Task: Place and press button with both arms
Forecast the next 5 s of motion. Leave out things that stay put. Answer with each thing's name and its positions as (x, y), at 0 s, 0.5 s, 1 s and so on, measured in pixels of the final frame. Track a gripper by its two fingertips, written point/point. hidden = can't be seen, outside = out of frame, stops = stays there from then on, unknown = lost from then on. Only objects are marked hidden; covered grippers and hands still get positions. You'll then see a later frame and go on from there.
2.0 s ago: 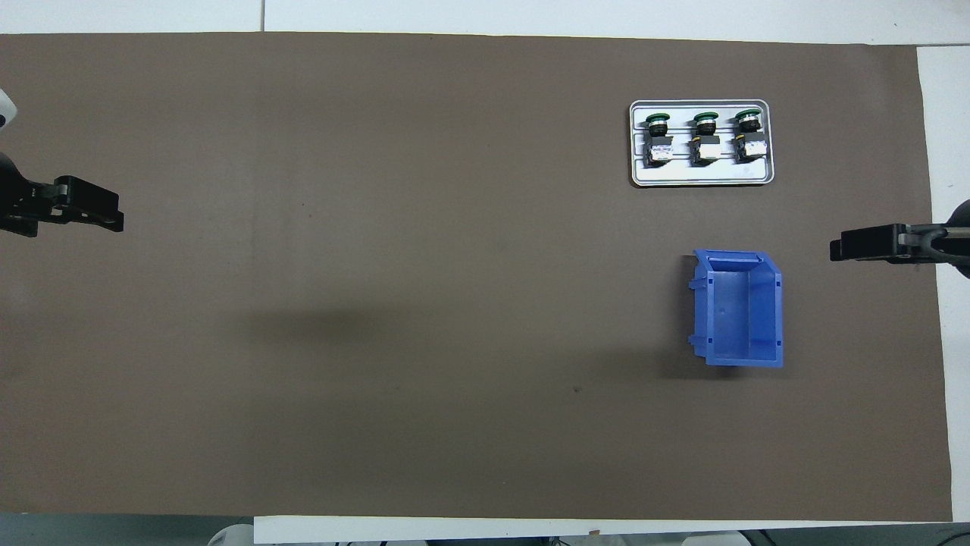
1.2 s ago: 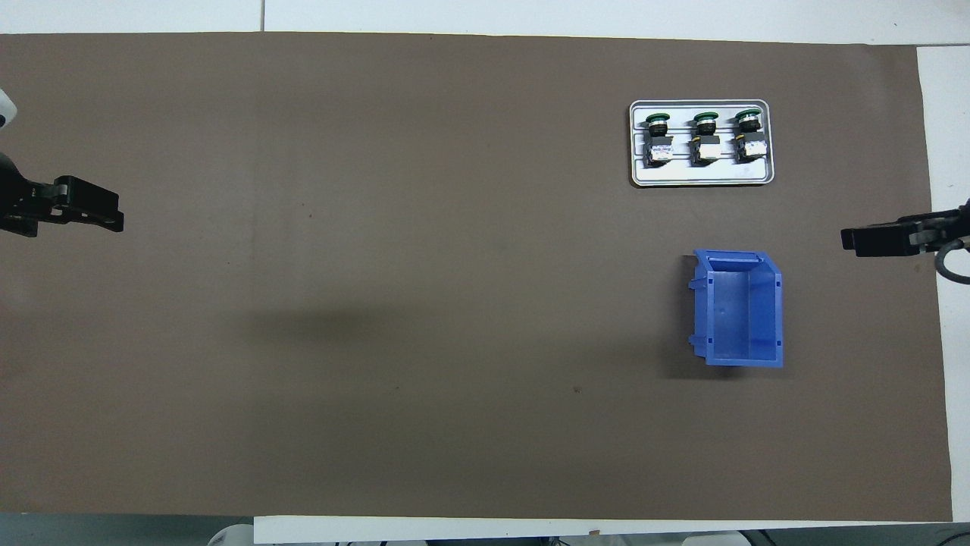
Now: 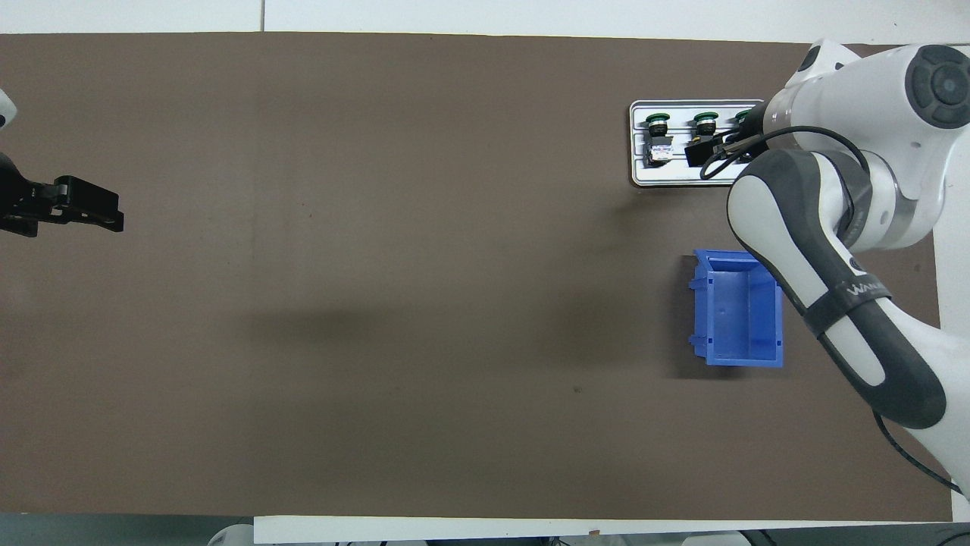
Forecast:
green push button: (658, 140) (658, 140) (658, 140) (658, 140) (658, 140) (658, 140) (658, 140) (659, 140) (665, 141) (671, 142) (645, 160)
robot's right gripper: (743, 136)/(690, 154) (724, 112)/(673, 126) (698, 115)/(649, 127) (692, 114)/(645, 126) (683, 115)/(640, 126) (678, 116)/(643, 125) (675, 117)/(645, 125) (670, 118)/(649, 124) (672, 118)/(651, 124) (685, 116)/(663, 112) (676, 146)/(652, 136)

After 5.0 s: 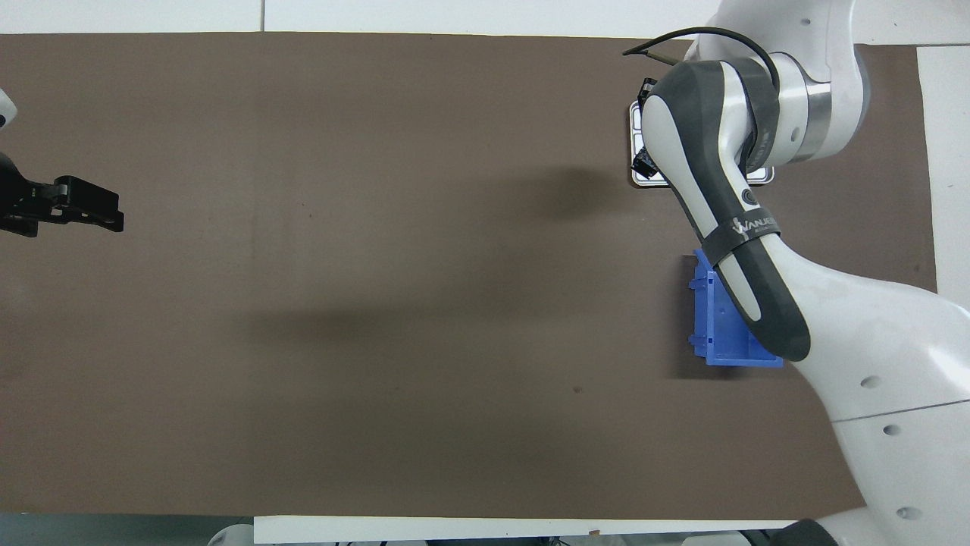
green push button: (650, 156) (588, 199) hidden hidden (478, 237) (474, 270) (478, 279) stops
robot's left gripper: (112, 222)/(29, 227) (112, 222)/(29, 227) (112, 222)/(29, 227) (112, 222)/(29, 227) (112, 222)/(29, 227) (112, 222)/(29, 227) (112, 222)/(29, 227) (112, 222)/(29, 227) (113, 220)/(31, 228) (153, 189)/(92, 244) (296, 170)/(286, 238)
robot's right gripper: (678, 141)/(653, 132) (623, 194)/(602, 176) (562, 209)/(548, 186) (531, 211)/(521, 187) (495, 250)/(487, 227) (495, 285)/(488, 264) (500, 290)/(493, 268) (506, 308)/(490, 260) (551, 267)/(515, 223) (667, 212)/(609, 186) (842, 198)/(767, 188)

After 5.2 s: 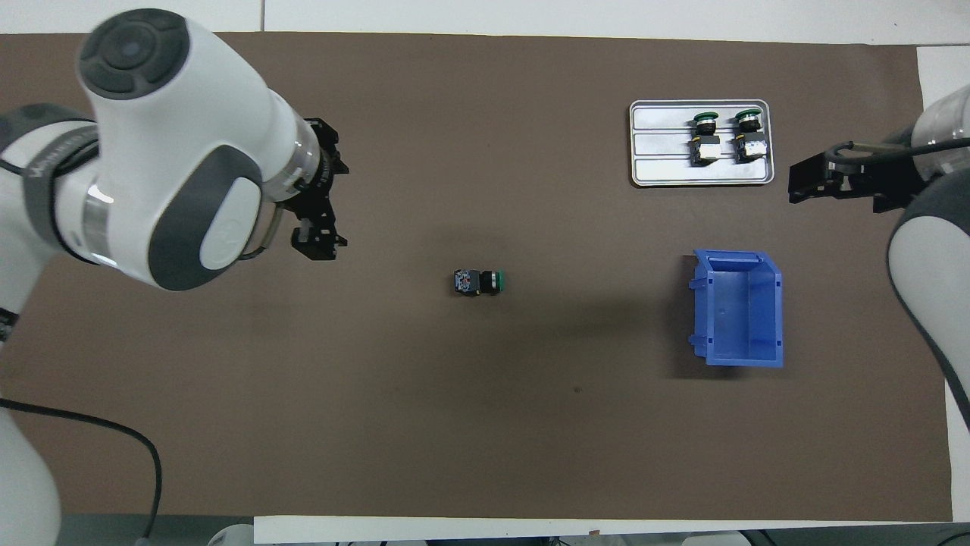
green push button: (479, 282) (479, 282) hidden hidden hidden hidden hidden hidden (449, 205) (450, 201) (445, 210)
robot's left gripper: (343, 173)/(342, 238) (456, 218)/(461, 275) (474, 238)/(483, 291) (483, 263)/(490, 314) (484, 256)/(493, 305) (484, 260)/(492, 305) (486, 263)/(493, 299) (486, 269)/(490, 287) (449, 200)/(456, 221) (454, 192)/(459, 214) (445, 197)/(450, 218)
robot's right gripper: (880, 203)/(801, 194) (932, 220)/(846, 211) stops

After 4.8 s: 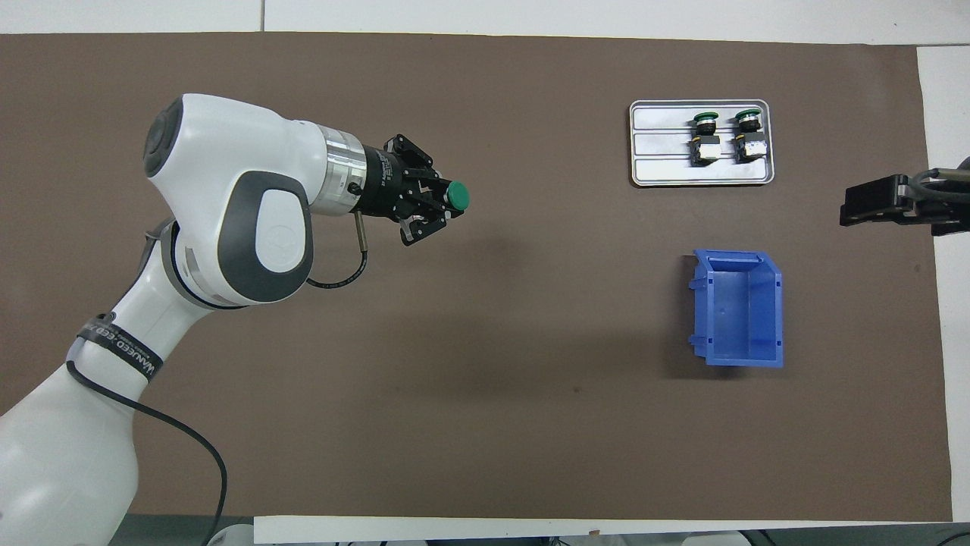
green push button: (452, 197) (440, 222) (453, 229) (467, 237) (481, 245) (490, 252) (490, 257) (483, 264) (482, 265) (474, 272) (467, 278)
robot's left gripper: (450, 187)/(455, 208) (436, 207)/(442, 228) (442, 222)/(444, 243) (465, 229)/(467, 249) (480, 229)/(483, 249) (495, 240)/(498, 260) (493, 239)/(496, 258) (474, 217)/(484, 270) (472, 215)/(482, 268) (465, 206)/(477, 259) (447, 226)/(456, 281)

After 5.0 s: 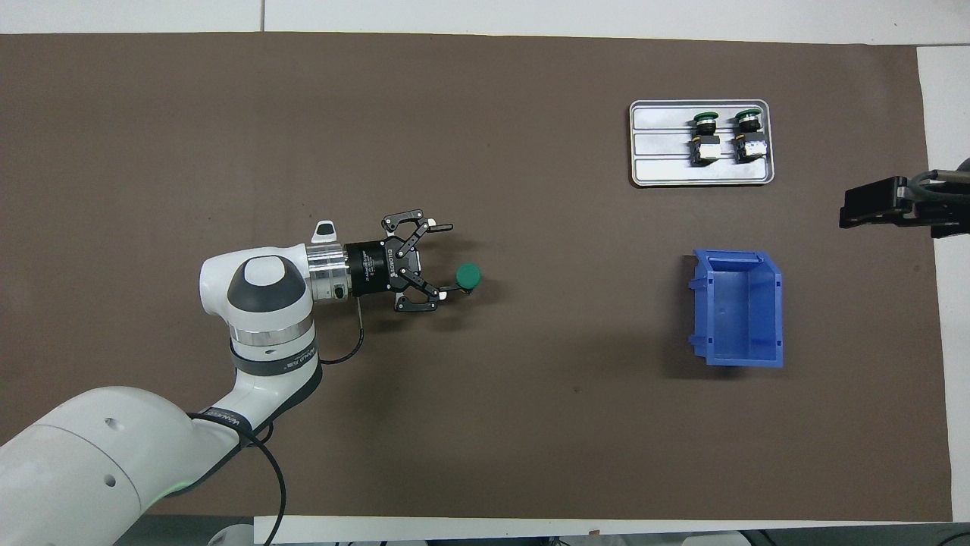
robot's left gripper: (448, 225)/(456, 279) (445, 249)/(451, 303) (405, 241)/(407, 296) (365, 187)/(355, 250) (371, 178)/(346, 240) (410, 204)/(357, 251) (464, 228)/(407, 254) (461, 251)/(457, 253) (465, 273)/(464, 274) stops
robot's right gripper: (932, 225)/(846, 216) (932, 225)/(846, 216) (932, 225)/(846, 216) (933, 225)/(846, 216) (932, 225)/(846, 216) (933, 225)/(846, 216) (933, 225)/(846, 216) (932, 226)/(846, 216) (932, 226)/(846, 216) (935, 227)/(848, 217) (919, 233)/(833, 231)

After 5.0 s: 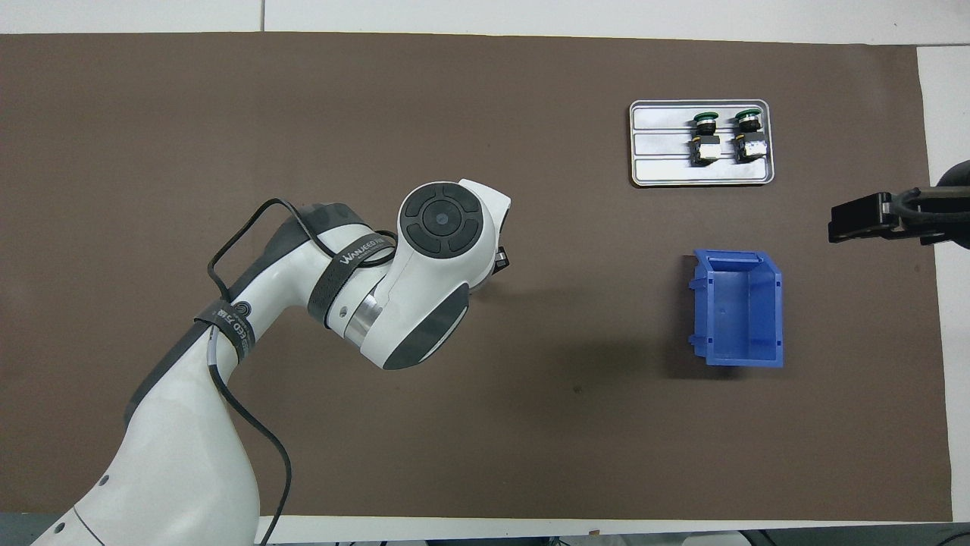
robot's left gripper: (464, 278)/(463, 279) (465, 279)/(465, 279) (466, 279)/(465, 279) (467, 277)/(466, 277) (441, 253)/(435, 255) (356, 198)/(298, 228) (178, 200)/(99, 228) (66, 220)/outside (80, 222)/outside (90, 229)/(5, 240) (89, 231)/(4, 242)
robot's right gripper: (921, 233)/(834, 231) (914, 232)/(828, 233) (914, 232)/(828, 233) (896, 225)/(811, 229) (896, 223)/(811, 227) (815, 207)/(738, 213) (653, 229)/(587, 222) (600, 230)/(541, 223) (535, 234)/(480, 231) (505, 263)/(451, 268) (482, 274)/(434, 282)

